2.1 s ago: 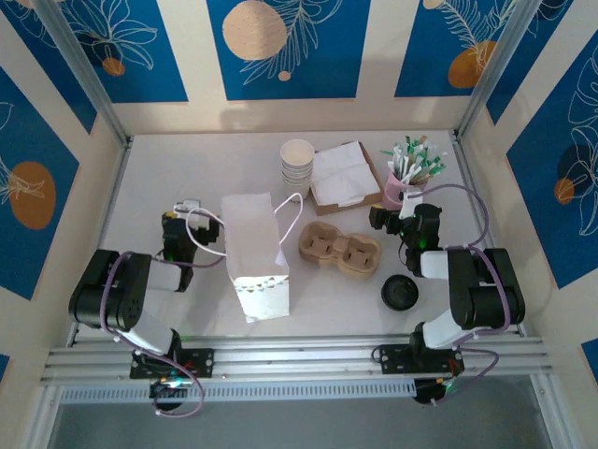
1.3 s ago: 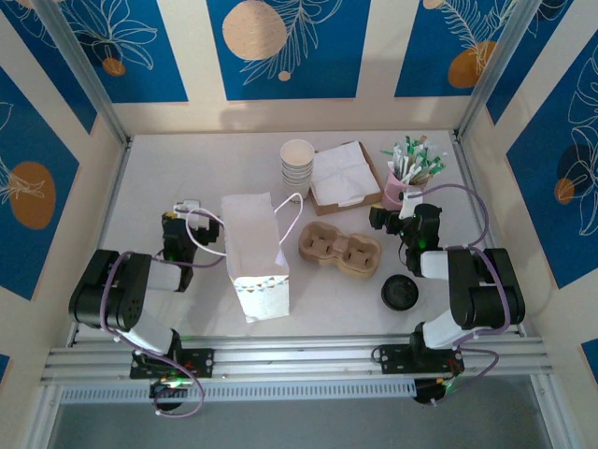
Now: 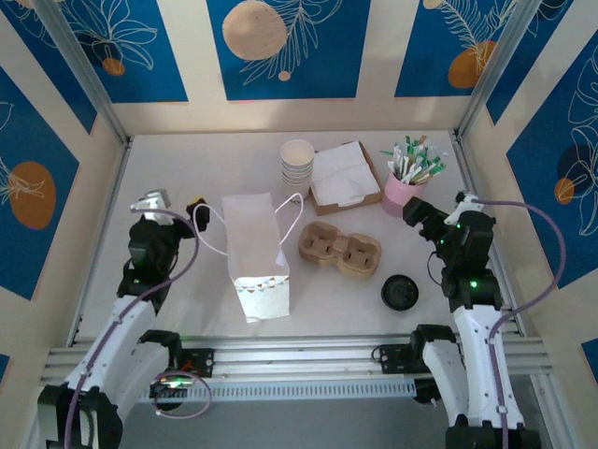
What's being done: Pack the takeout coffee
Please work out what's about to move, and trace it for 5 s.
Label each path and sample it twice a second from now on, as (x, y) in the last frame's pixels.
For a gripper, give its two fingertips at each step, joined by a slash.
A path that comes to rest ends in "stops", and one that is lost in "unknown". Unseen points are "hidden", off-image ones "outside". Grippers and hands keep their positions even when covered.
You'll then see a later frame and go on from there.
black paper cup: (297, 162) (297, 162) (297, 162) (297, 162) (297, 162) (297, 162) (296, 162) (296, 162) (298, 162) (298, 155) (296, 144)
robot's left gripper: (166, 204)/(198, 197) (142, 202)/(177, 187) (152, 207)/(187, 195) (144, 201)/(175, 190) (128, 208)/(160, 195) (135, 208)/(167, 196) (139, 209)/(170, 197) stops
robot's right gripper: (413, 200)/(442, 214) (400, 200)/(422, 215) (351, 179)/(368, 185) (327, 159)/(338, 166) (310, 145)/(320, 150) (306, 150)/(313, 154) (308, 148)/(315, 151) (308, 147)/(317, 148) (312, 152)/(319, 153) (315, 152)/(315, 152) (314, 136)/(315, 136)

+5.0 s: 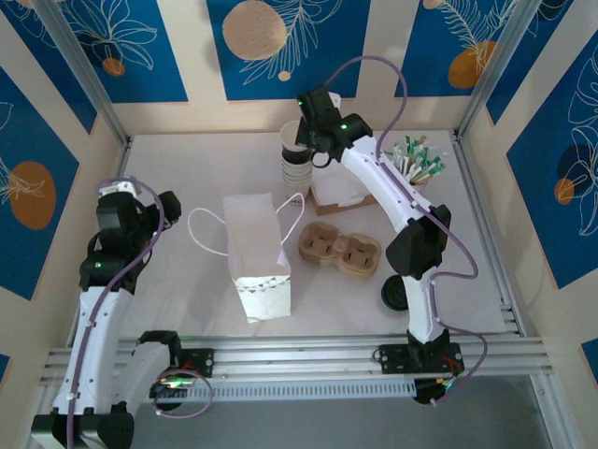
black paper cup: (296, 143) (317, 127) (349, 204) (348, 235) (343, 259) (340, 271) (338, 274) (337, 282) stops
robot's left gripper: (141, 210)/(168, 197) (142, 210)/(171, 197) (144, 216)/(175, 203) (162, 246)/(189, 231) (177, 259)/(200, 243) (183, 261)/(205, 244) (186, 262)/(207, 245) (189, 265)/(209, 249) stops
robot's right gripper: (314, 133)/(315, 133) (338, 117)/(339, 117) (379, 192)/(380, 192) (347, 262)/(348, 262) (355, 263)/(356, 263) (365, 255)/(366, 255) (353, 263)/(354, 263) (353, 270)/(354, 269) (349, 273)/(362, 272) (382, 263)/(405, 271) (390, 280)/(418, 295)

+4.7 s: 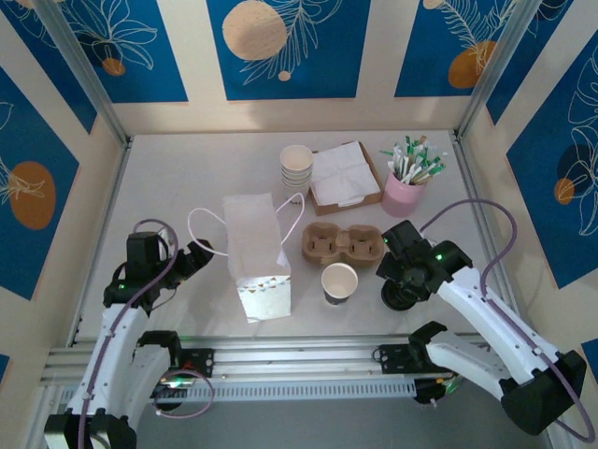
black plastic lid: (400, 292) (400, 292) (400, 292) (400, 292) (400, 289) (373, 268) (355, 274) (343, 277) stops
robot's right gripper: (388, 271)/(415, 284) (390, 282)/(418, 298) (386, 283)/(414, 299) (388, 287)/(412, 301) (388, 280)/(411, 293) (363, 265)/(388, 272) (335, 282)/(360, 281) (335, 278)/(359, 275) (332, 278)/(358, 274) (327, 277)/(357, 272) (327, 273)/(358, 266)

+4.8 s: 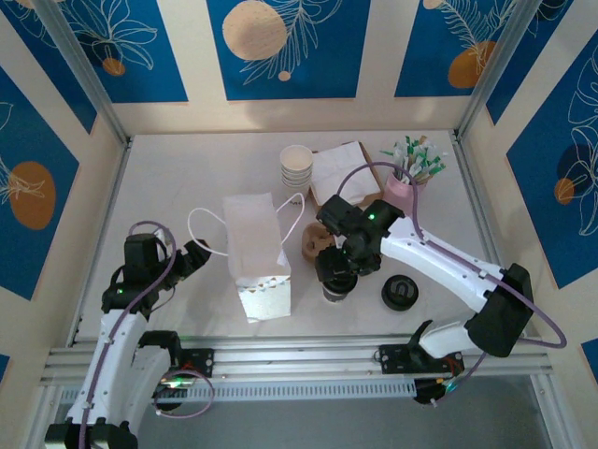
black paper cup: (337, 282) (337, 282) (337, 282) (337, 282) (338, 281) (339, 280) (340, 279) (341, 279) (352, 270) (377, 256) (408, 242)
black plastic lid: (340, 276) (340, 276) (339, 277) (339, 277) (339, 277) (340, 275) (342, 273) (343, 273) (355, 267) (380, 256) (411, 241)
robot's right gripper: (327, 276)/(357, 269) (330, 273)/(362, 268) (327, 276)/(356, 271) (327, 278)/(354, 273) (328, 279)/(354, 273) (332, 274)/(356, 271) (333, 276)/(356, 272) (332, 275)/(355, 270) (339, 273)/(363, 269) (370, 252)/(396, 253) (407, 233)/(433, 240)

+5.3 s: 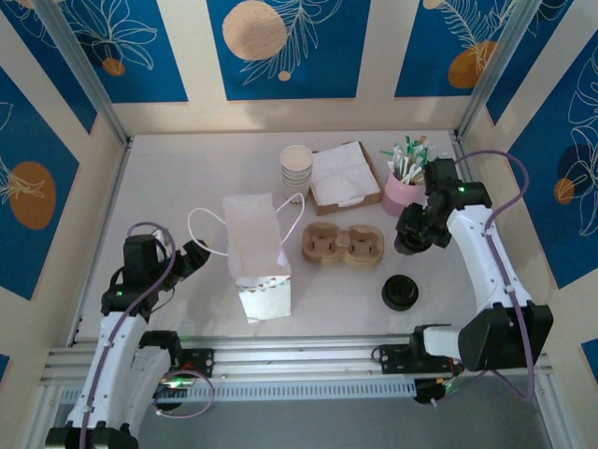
robot's left gripper: (185, 264)/(205, 248) (185, 266)/(206, 249) (185, 266)/(206, 249) (185, 265)/(206, 249) (176, 238)/(202, 224) (168, 235)/(196, 222) stops
robot's right gripper: (406, 229)/(429, 238) (399, 232)/(422, 241) (397, 230)/(424, 242) (394, 215)/(425, 227) (372, 203)/(406, 207) (336, 216)/(369, 215) (321, 235)/(352, 233) (328, 242)/(354, 242) (331, 245)/(354, 245) (333, 243)/(353, 243) (335, 241)/(352, 242)

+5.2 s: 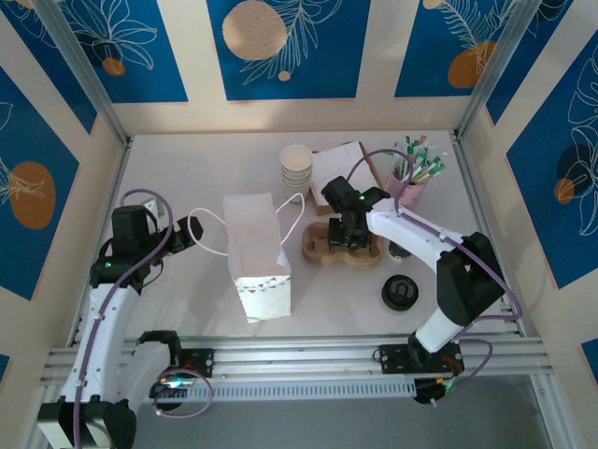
brown cardboard cup carrier: (343, 243) (343, 243) (342, 240) (342, 237) (342, 232) (348, 212) (355, 199) (359, 200) stops
robot's left gripper: (168, 238)/(196, 225) (168, 238)/(196, 225) (168, 238)/(196, 225) (168, 238)/(196, 225) (168, 238)/(196, 225) (168, 238)/(196, 225) (148, 237)/(178, 223) (170, 229)/(191, 222) (204, 239)/(224, 234) (218, 238)/(235, 237) (221, 234)/(226, 234)
robot's right gripper: (337, 242)/(352, 242) (335, 240)/(354, 240) (336, 241)/(351, 241) (334, 239)/(349, 239) (336, 231)/(350, 231) (343, 209)/(358, 207) (353, 198)/(368, 196) (357, 198)/(373, 196) (354, 201)/(370, 199) stops

